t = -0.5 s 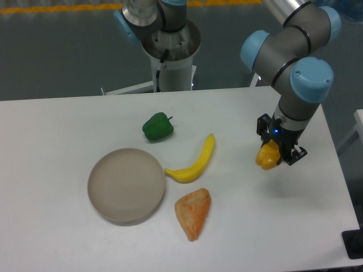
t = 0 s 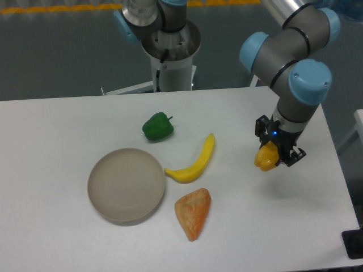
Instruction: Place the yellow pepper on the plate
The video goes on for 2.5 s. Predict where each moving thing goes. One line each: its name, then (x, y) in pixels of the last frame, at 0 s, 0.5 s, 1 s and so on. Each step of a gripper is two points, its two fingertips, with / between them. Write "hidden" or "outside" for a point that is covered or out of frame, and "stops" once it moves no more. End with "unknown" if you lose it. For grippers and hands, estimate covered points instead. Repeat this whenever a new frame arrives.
yellow pepper: (268, 156) (214, 168) (142, 172) (119, 177) (117, 181) (117, 181)
gripper: (271, 158)/(266, 153) (223, 170)/(218, 165) (143, 173)/(137, 165) (126, 178)/(119, 166) (127, 190)/(112, 166) (210, 184)/(185, 164)

